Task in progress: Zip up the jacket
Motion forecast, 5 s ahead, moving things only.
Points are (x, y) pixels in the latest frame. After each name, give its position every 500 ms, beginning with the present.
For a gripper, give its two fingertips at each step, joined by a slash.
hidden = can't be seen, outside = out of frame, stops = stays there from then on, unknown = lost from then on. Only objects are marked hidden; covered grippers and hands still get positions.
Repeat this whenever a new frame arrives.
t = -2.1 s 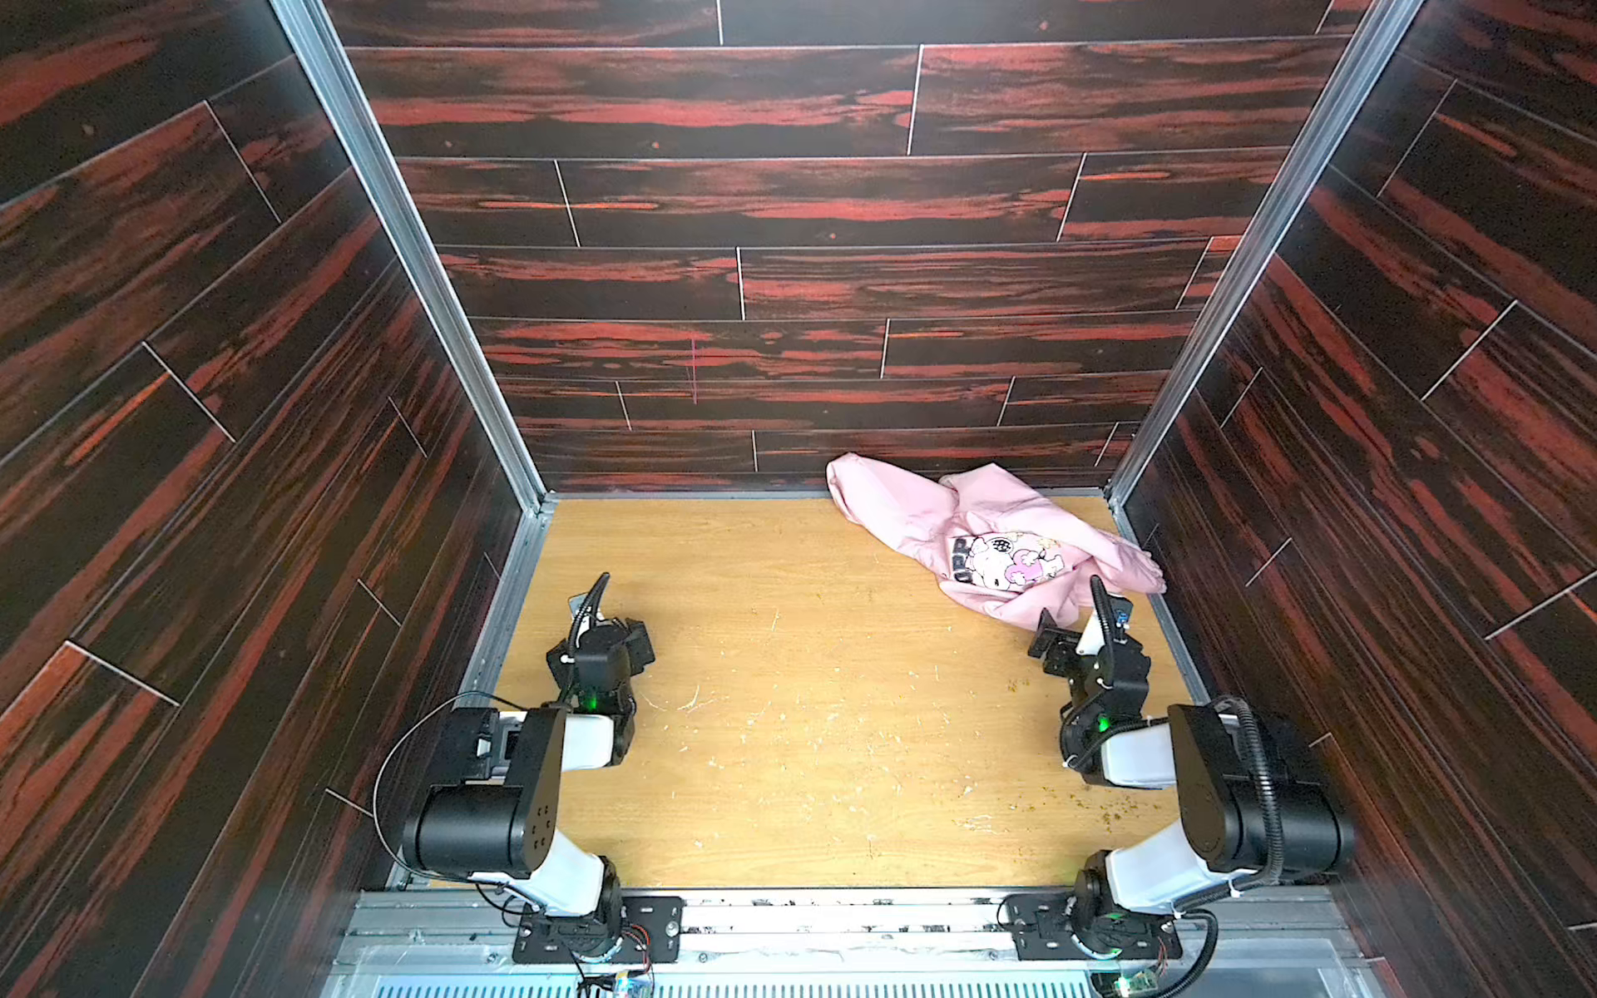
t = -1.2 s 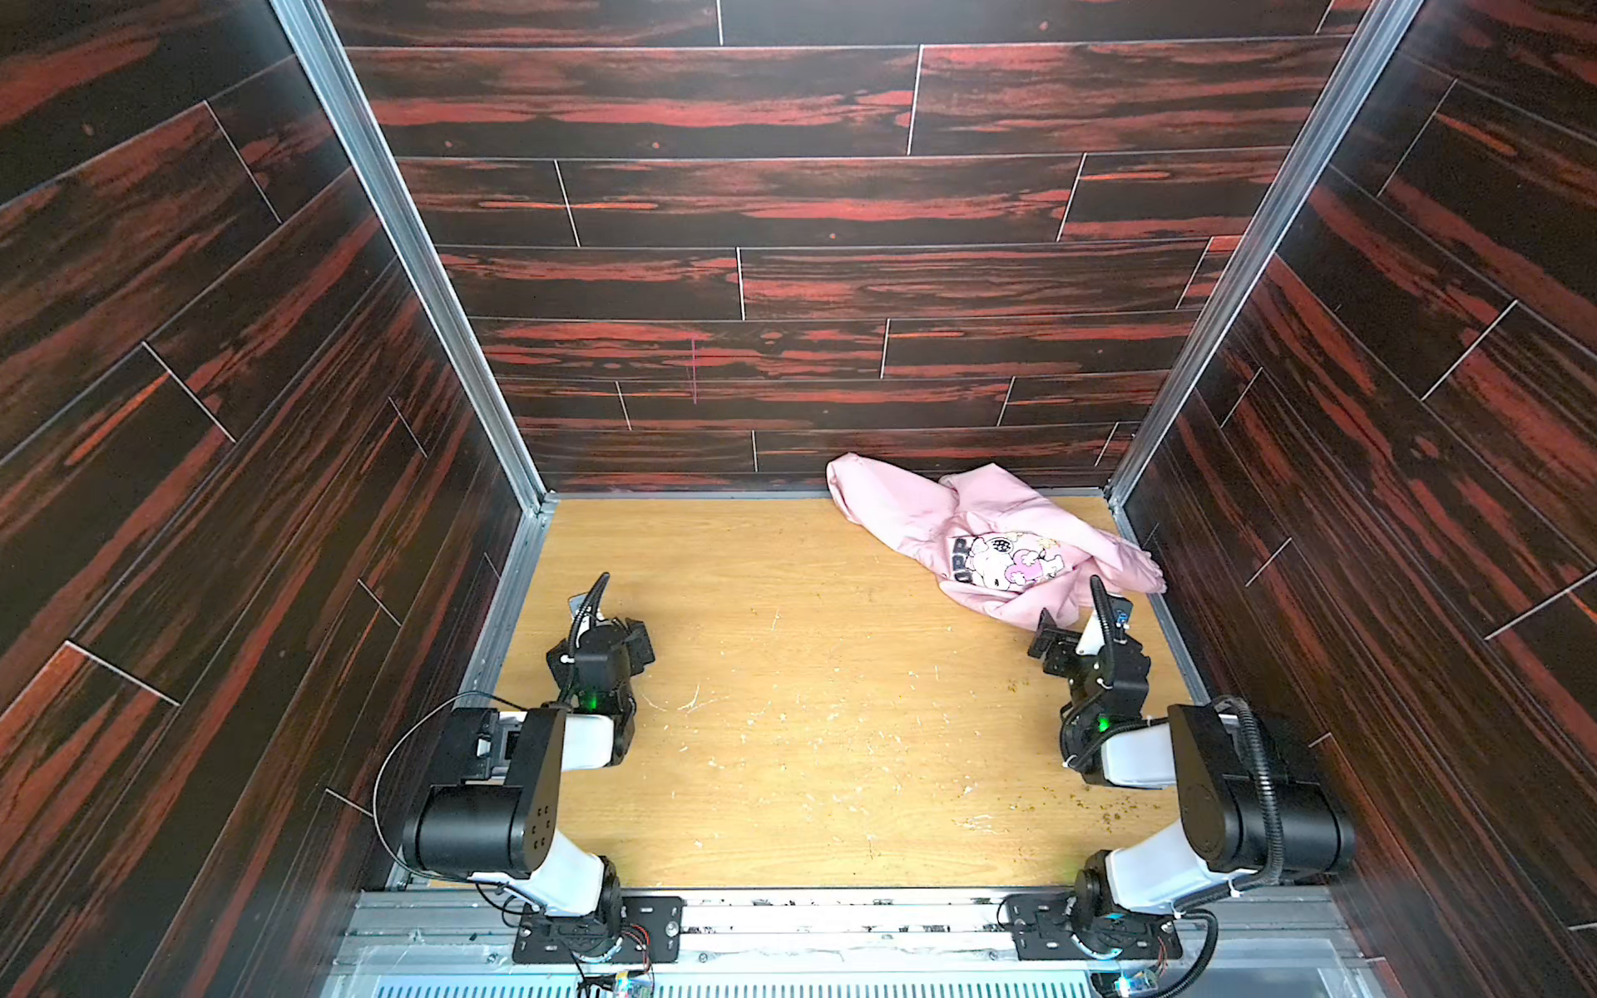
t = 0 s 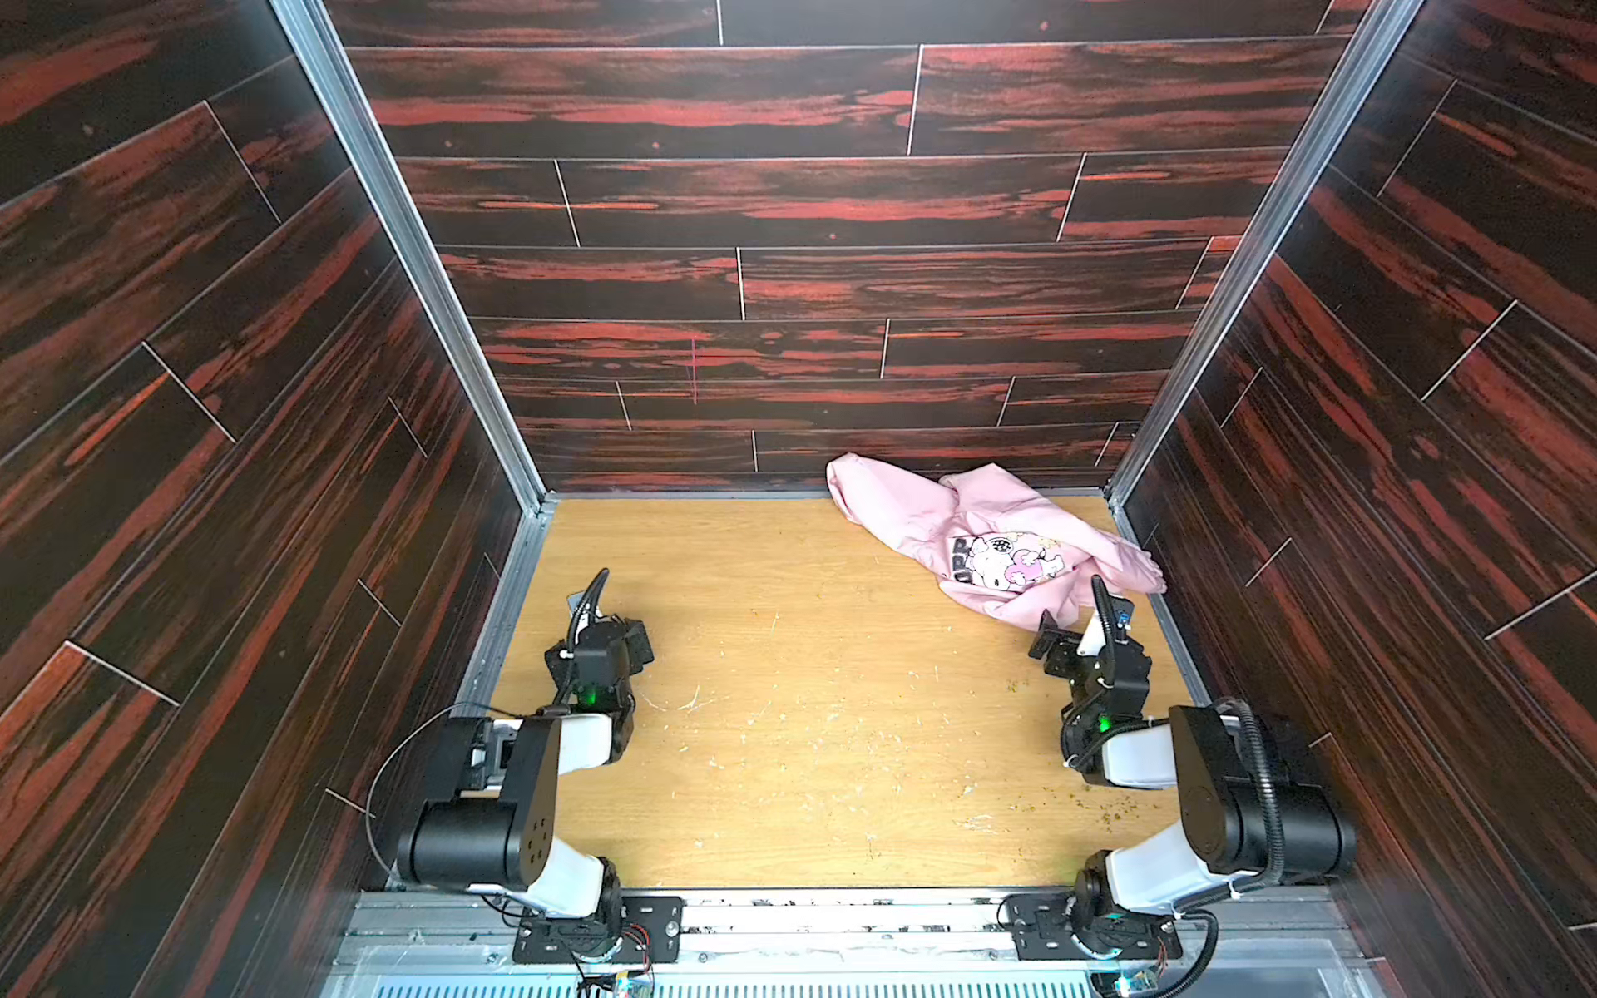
pink hooded jacket: (991, 541) (991, 541) (991, 541) (991, 541) (991, 541) (976, 554) (890, 618) (837, 672) stops
robot's left gripper: (565, 642)/(624, 622) (530, 610)/(592, 578) (553, 593)/(592, 540) (673, 594)/(701, 554) (751, 613)/(781, 572) (751, 597)/(777, 561) (700, 630)/(728, 591) (678, 658)/(712, 615) (671, 720)/(700, 668) (682, 753)/(706, 699) (700, 699)/(707, 681)
robot's right gripper: (1054, 610)/(1114, 626) (1114, 546)/(1178, 576) (1056, 508)/(1097, 530) (958, 513)/(995, 527) (944, 542)/(987, 545) (962, 562)/(962, 562) (835, 612)/(835, 612) (813, 624)/(849, 629) (872, 672)/(914, 676) (874, 759)/(920, 761) (849, 753)/(879, 753)

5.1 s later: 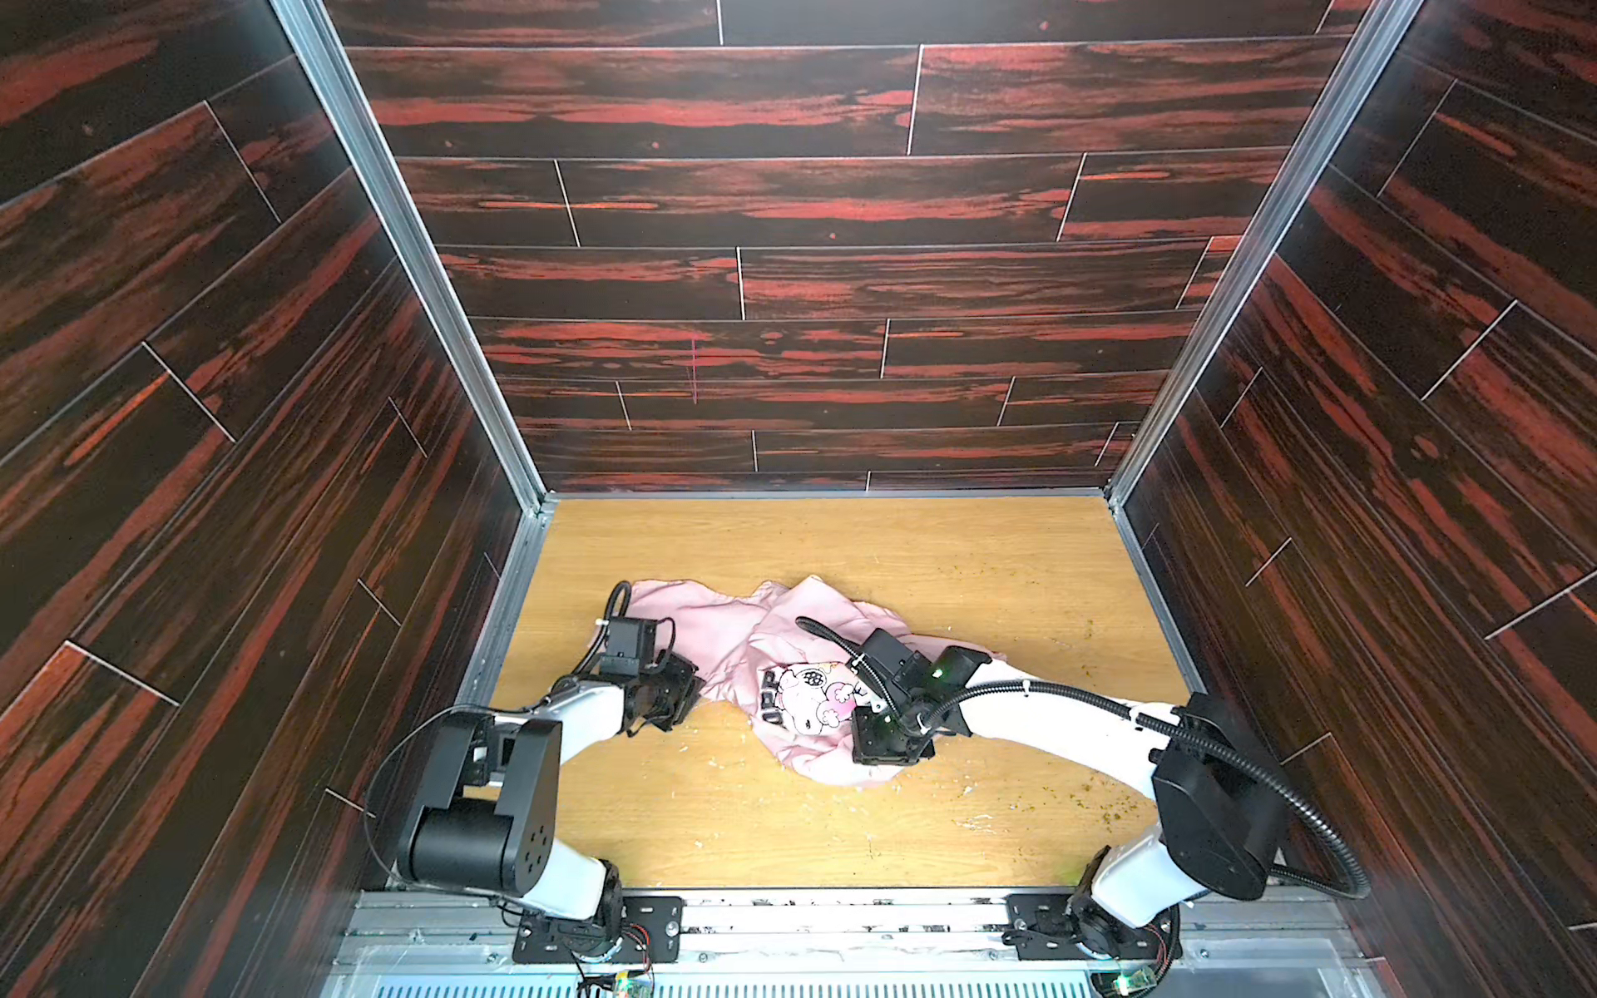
pink hooded jacket: (826, 671) (799, 622) (778, 569) (769, 508) (792, 564) (834, 630) (871, 638) (881, 644) stops
robot's left gripper: (702, 689)/(705, 684) (695, 542)/(696, 541) (667, 367)/(667, 366) (641, 253)/(642, 253) (704, 342)/(704, 341) (801, 463)/(801, 463) (891, 499)/(917, 476) (840, 466)/(892, 439) (718, 632)/(767, 603) (749, 658)/(792, 626) (731, 663)/(774, 630)
robot's right gripper: (855, 751)/(871, 751) (881, 664)/(882, 664) (895, 581)/(896, 581) (926, 563)/(926, 562) (913, 578)/(913, 578) (937, 643)/(938, 644) (992, 657)/(998, 678) (1030, 587)/(1052, 616) (902, 552)/(935, 566) (852, 541)/(875, 561) (849, 517)/(852, 524)

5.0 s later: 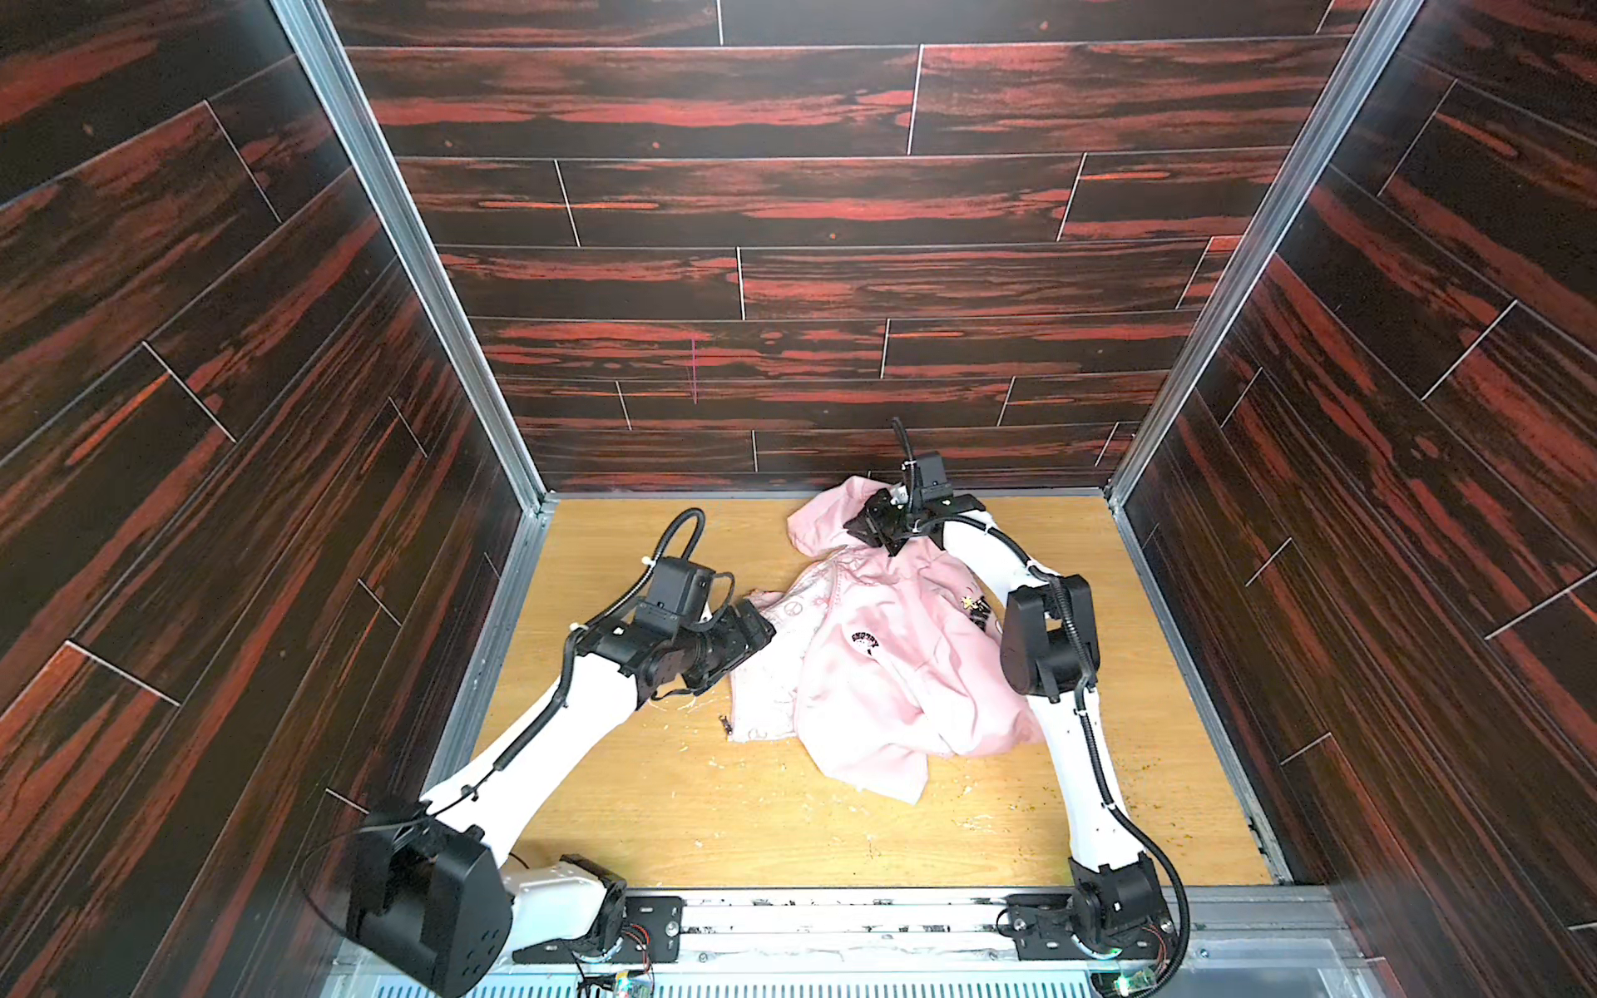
pink hooded jacket: (881, 646) (903, 639) (921, 635) (922, 639) (923, 644) (923, 646) (913, 646) (892, 650) (864, 659) (836, 669) (836, 669)
robot's left gripper: (729, 665)/(772, 632) (724, 673)/(765, 642) (724, 670)/(765, 639) (716, 664)/(768, 635) (722, 658)/(773, 641) (758, 643)/(797, 628) (790, 632)/(791, 632) (708, 580)/(709, 580) (742, 561)/(743, 561) (899, 697)/(939, 694) (778, 587)/(812, 570)
robot's right gripper: (850, 518)/(852, 521) (889, 500)/(889, 500) (1042, 485)/(1039, 501) (1035, 488)/(1040, 521) (917, 630)/(941, 649) (928, 672)/(950, 687) (937, 672)/(954, 686) (943, 667)/(958, 680) (946, 640)/(966, 657) (943, 627)/(965, 646) (915, 641)/(940, 657)

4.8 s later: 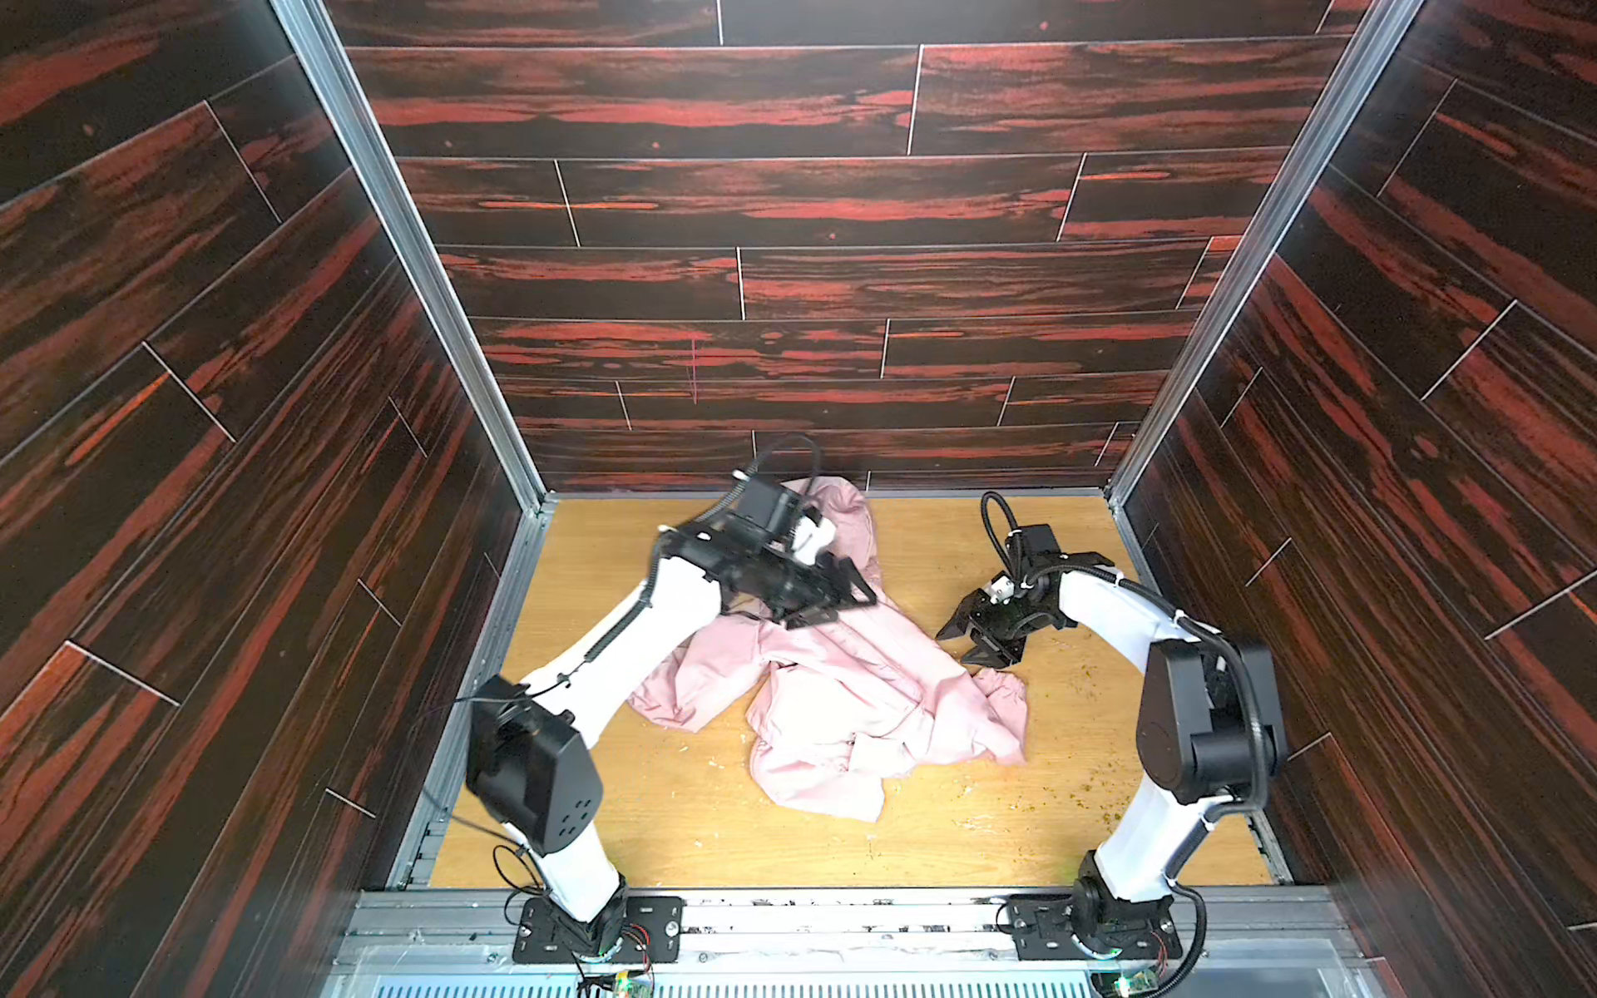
pink hooded jacket: (836, 669) (836, 669) (836, 669) (836, 669) (833, 666) (814, 624) (803, 624) (808, 640) (813, 656) stops
robot's left gripper: (839, 616)/(875, 602) (748, 573)/(781, 554) (757, 591)/(786, 570) (782, 574)/(783, 574) (789, 532)/(789, 532) (778, 431)/(778, 431) (761, 452)/(761, 452) (777, 507)/(777, 507) (847, 543)/(877, 522) (745, 512)/(785, 491) (741, 628)/(783, 611)
robot's right gripper: (940, 637)/(963, 655) (890, 683)/(919, 695) (875, 728)/(911, 737) (839, 735)/(869, 741) (863, 737)/(864, 737) (829, 710)/(829, 710) (781, 729)/(781, 729) (820, 792)/(821, 793) (853, 789)/(878, 796) (887, 673)/(915, 684) (885, 621)/(915, 630)

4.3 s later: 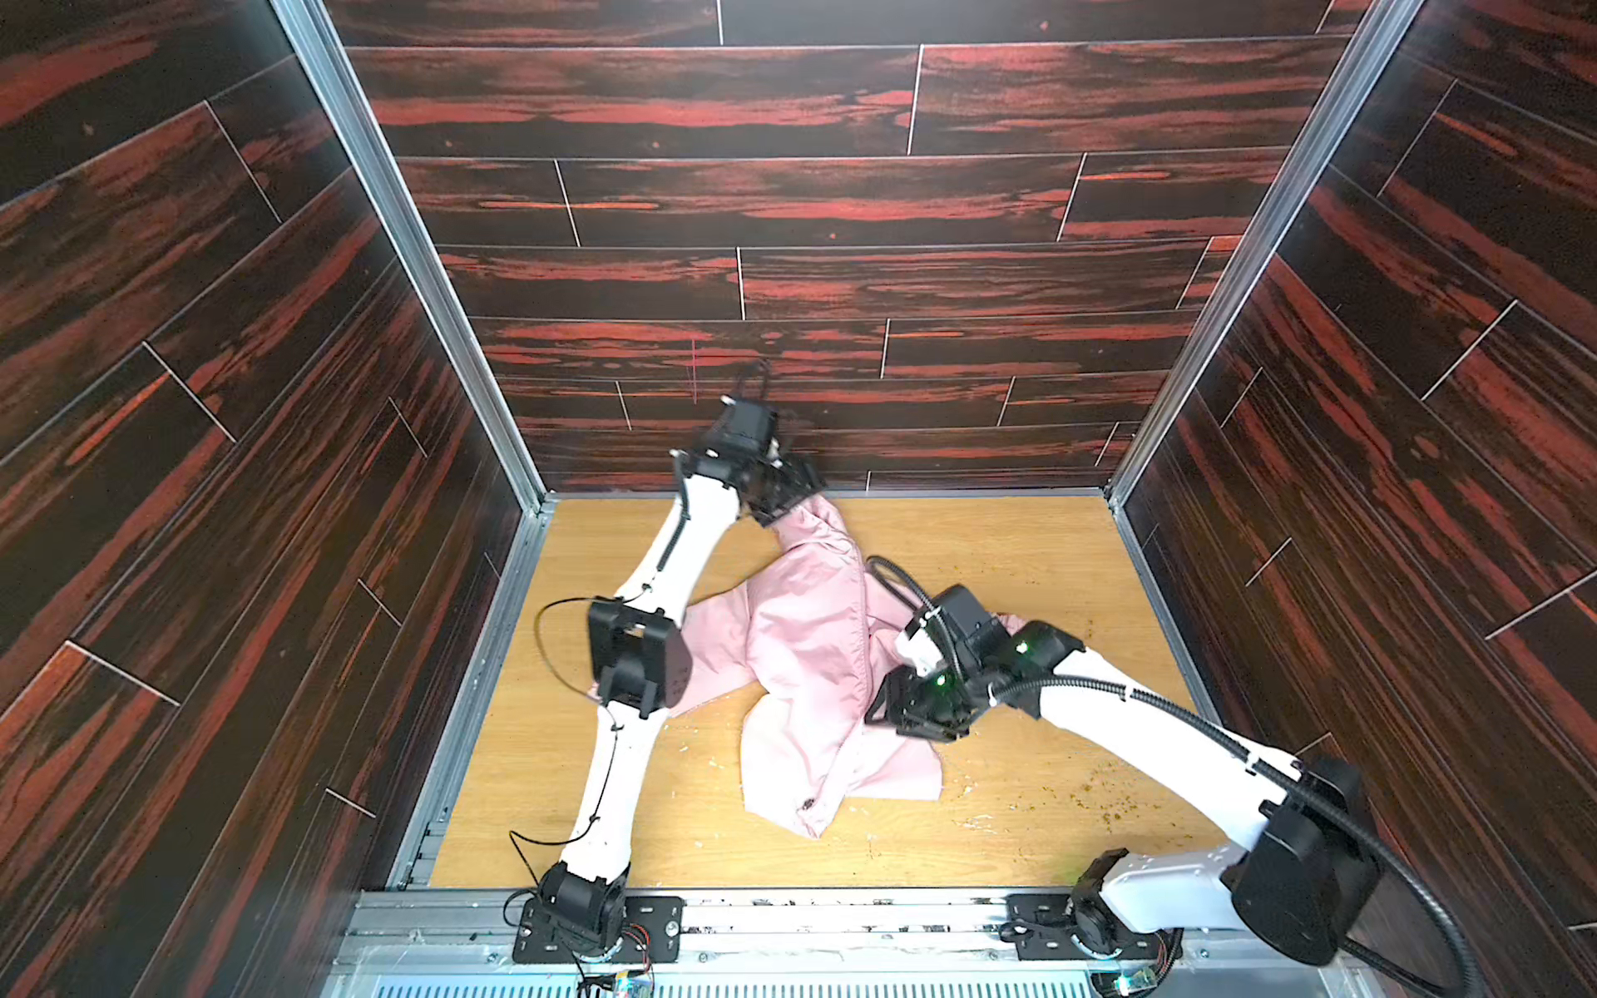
pink hooded jacket: (816, 666) (822, 660) (828, 655) (833, 649) (838, 644) (838, 644) (838, 644) (838, 644) (841, 641) (838, 626) (841, 626)
robot's left gripper: (789, 507)/(824, 484) (743, 616)/(785, 599) (754, 628)/(781, 616) (737, 616)/(737, 616) (717, 613)/(733, 602) (736, 587)/(772, 569) (842, 619)/(878, 607) (874, 598)/(903, 583) (905, 564)/(906, 564) (893, 535)/(911, 516) (838, 574)/(866, 552)
robot's right gripper: (869, 715)/(897, 724) (883, 630)/(911, 639) (882, 626)/(903, 631) (930, 639)/(930, 639) (967, 606)/(980, 614) (940, 588)/(968, 599) (911, 749)/(948, 751) (887, 774)/(925, 769) (900, 759)/(900, 759) (904, 704)/(924, 707) (912, 674)/(945, 684)

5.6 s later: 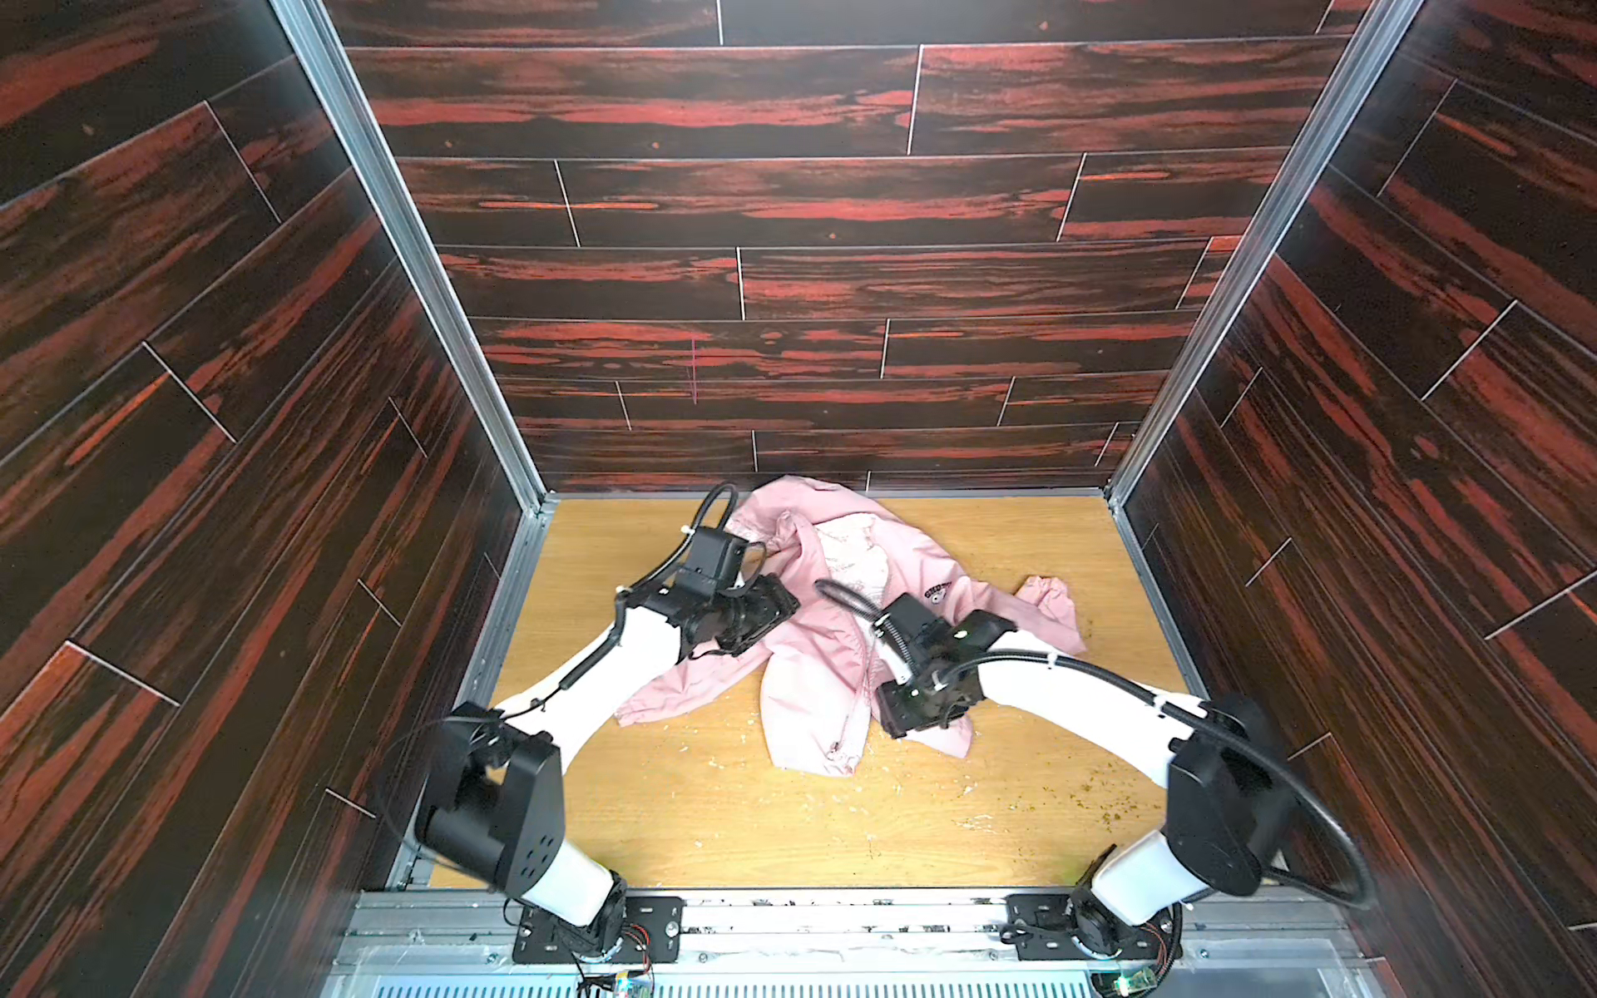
pink hooded jacket: (841, 626) (841, 626) (839, 626) (823, 640) (824, 655) (826, 659) (826, 659) (847, 645) (856, 641) stops
robot's left gripper: (764, 629)/(797, 604) (747, 628)/(778, 601) (744, 627)/(775, 600) (760, 611)/(791, 583) (786, 639)/(820, 613) (771, 720)/(813, 698) (759, 770)/(797, 749) (753, 790)/(783, 773) (744, 780)/(781, 761) (757, 728)/(799, 720) (760, 747)/(781, 745)
robot's right gripper: (885, 720)/(919, 709) (881, 727)/(911, 711) (894, 708)/(894, 708) (849, 714)/(849, 714) (855, 692)/(882, 705) (905, 640)/(940, 652) (917, 639)/(923, 641) (975, 597)/(976, 597) (979, 584)/(1012, 593) (899, 686)/(933, 689) (913, 740)/(942, 745)

